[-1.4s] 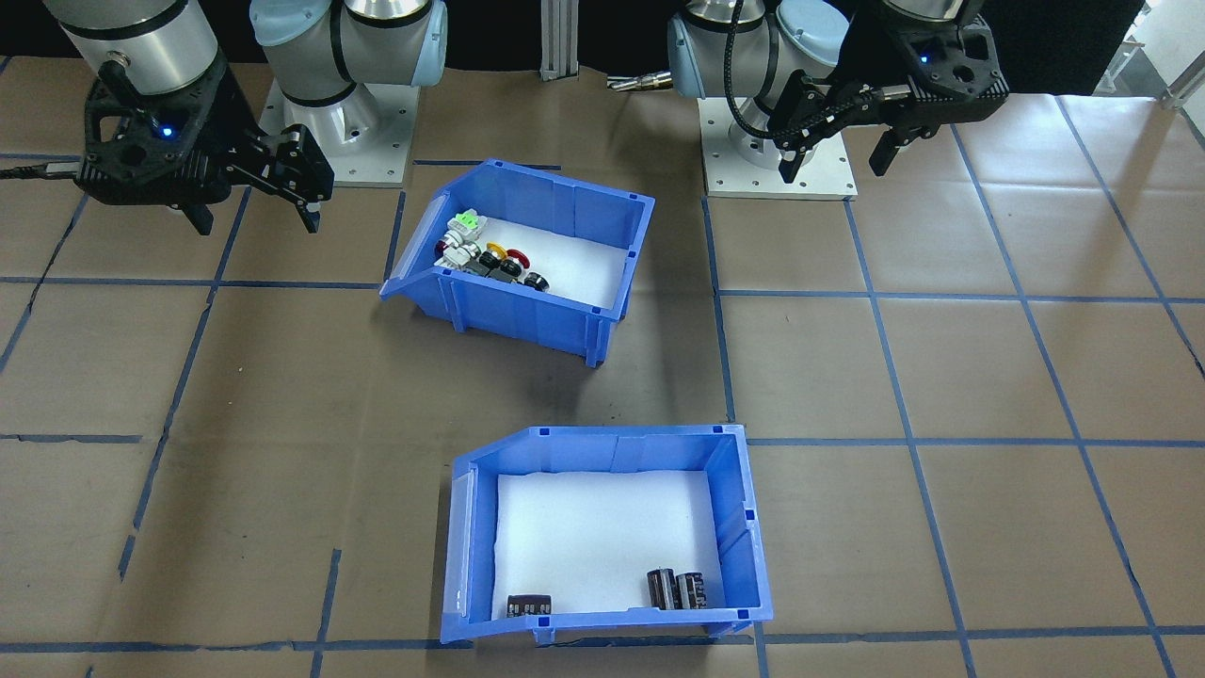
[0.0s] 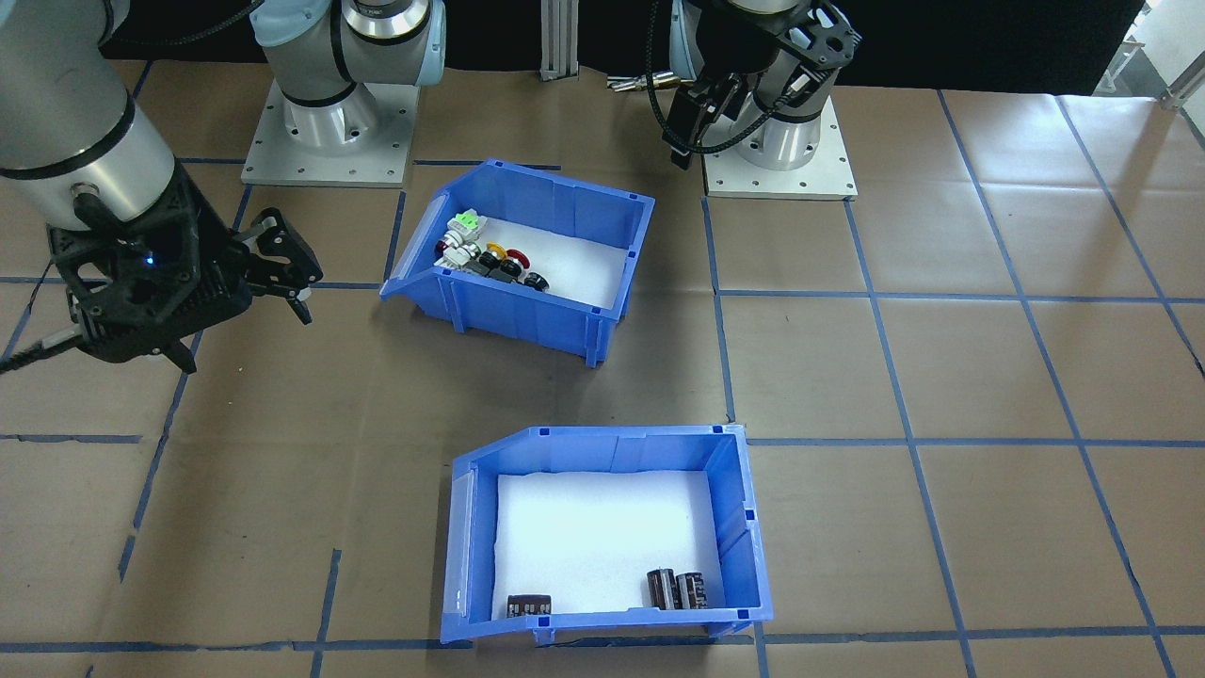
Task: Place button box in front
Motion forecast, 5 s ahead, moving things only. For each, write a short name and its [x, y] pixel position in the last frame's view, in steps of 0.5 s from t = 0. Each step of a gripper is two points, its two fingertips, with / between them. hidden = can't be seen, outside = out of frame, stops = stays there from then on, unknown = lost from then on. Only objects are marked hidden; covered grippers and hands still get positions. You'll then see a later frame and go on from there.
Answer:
blue bin with push buttons: [522, 260] [522, 260] [522, 260] [522, 260] [522, 260] [522, 260] [522, 258] [526, 257] [585, 273] [645, 288] [630, 364]
blue bin with black capacitors: [606, 535] [606, 535] [606, 535] [606, 535] [606, 535] [606, 535] [603, 538] [588, 541] [412, 552] [235, 562] [168, 496]
robot's left gripper: [727, 117]/[682, 163] [662, 92]/[635, 145] [624, 127]/[603, 174] [596, 138]/[577, 184] [580, 150]/[560, 197] [573, 169]/[556, 212] [562, 202]/[559, 212] [552, 207]/[552, 207] [576, 198]/[576, 198] [653, 226]/[653, 226] [690, 291]/[690, 291]
robot's right gripper: [303, 318]/[197, 364] [377, 370]/[300, 454] [544, 385]/[516, 474] [638, 388]/[637, 468] [649, 391]/[652, 465] [640, 412]/[641, 450] [629, 435]/[629, 437] [616, 456]/[616, 457] [510, 485]/[510, 486] [305, 465]/[305, 466] [114, 395]/[113, 397]

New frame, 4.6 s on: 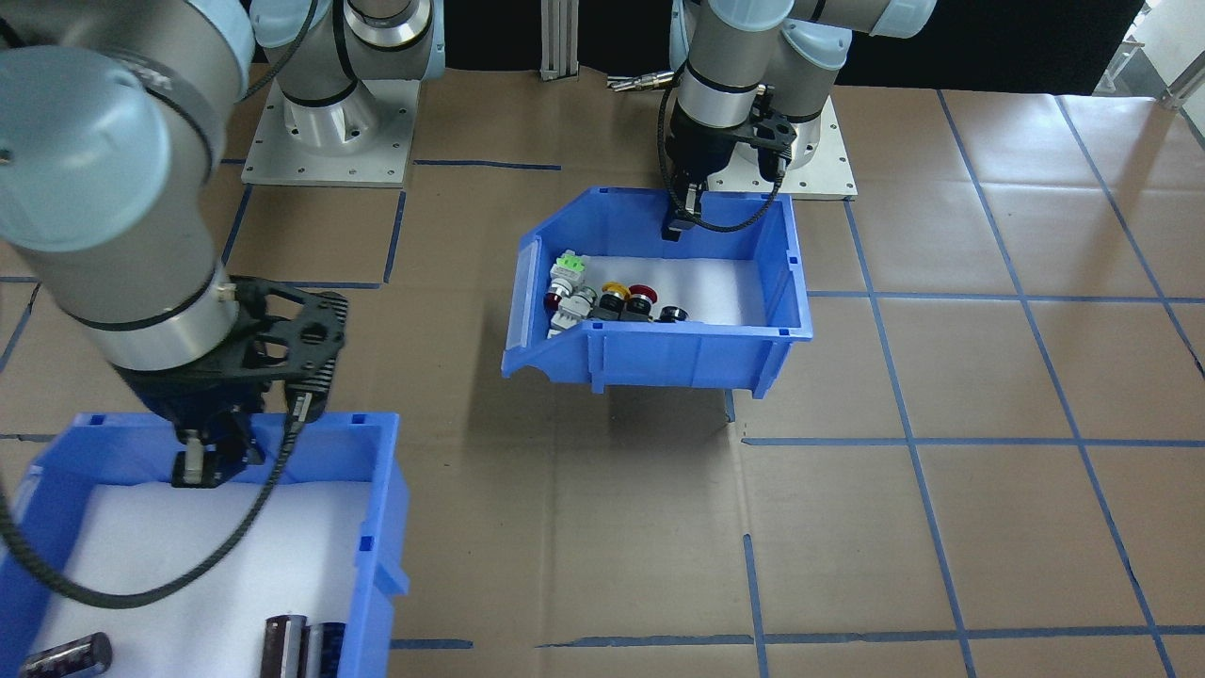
blue bin with push buttons: [659, 292] [622, 387] [584, 481] [559, 533] [539, 566] [527, 586] stops
blue bin with black capacitors: [194, 565] [160, 474] [127, 384] [145, 334] [186, 302] [244, 280] [331, 275] [409, 282] [483, 295] [495, 295] [500, 294]
robot's left gripper: [671, 237]/[671, 237] [685, 312]/[685, 312] [625, 405]/[625, 405] [552, 474]/[552, 476] [548, 476]/[543, 523] [550, 457]/[544, 520] [615, 410]/[600, 484] [755, 323]/[703, 379] [855, 236]/[767, 255] [844, 201]/[754, 192] [850, 197]/[761, 183]
robot's right gripper: [252, 453]/[251, 454] [99, 372]/[99, 373] [135, 288]/[135, 289] [177, 248]/[176, 249] [212, 225]/[212, 226] [283, 206]/[283, 207] [369, 199]/[369, 200] [456, 217]/[455, 218] [515, 231]/[515, 233] [529, 214]/[528, 241] [533, 197]/[528, 246]

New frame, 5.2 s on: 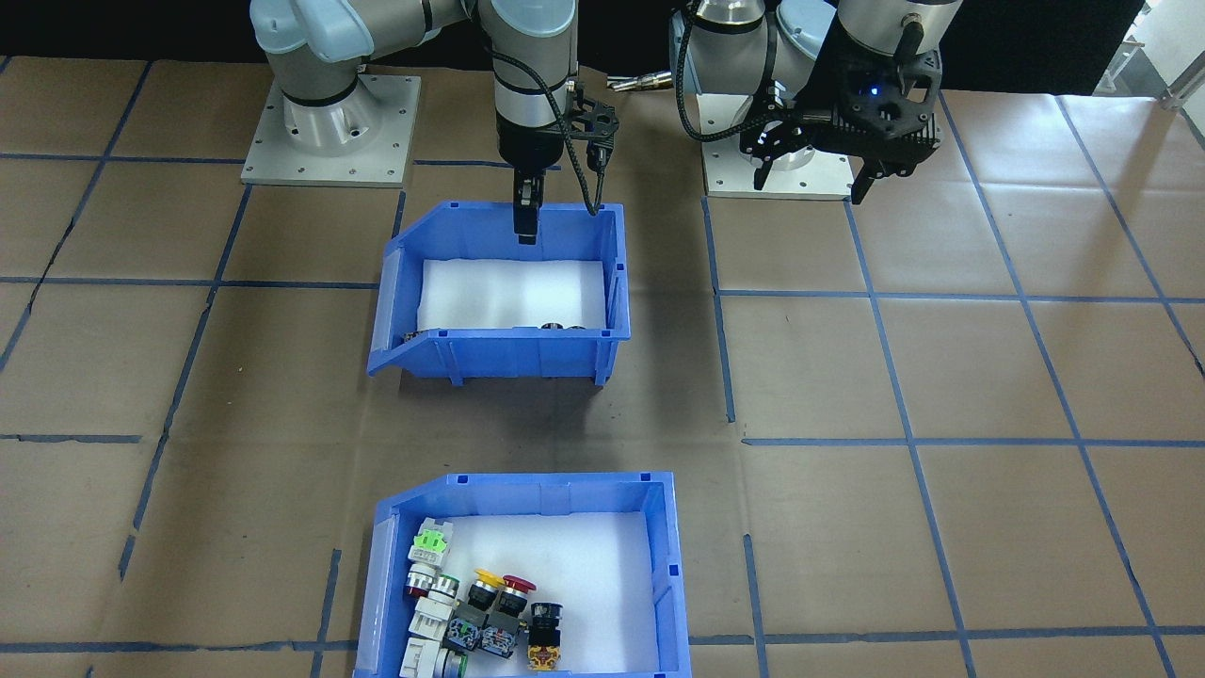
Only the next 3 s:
robot's right gripper: [532, 194]/[525, 243] [493, 171]/[474, 223] [395, 192]/[336, 240] [329, 241]/[232, 268] [322, 275]/[227, 278] [322, 272]/[229, 268] [320, 269]/[227, 264]

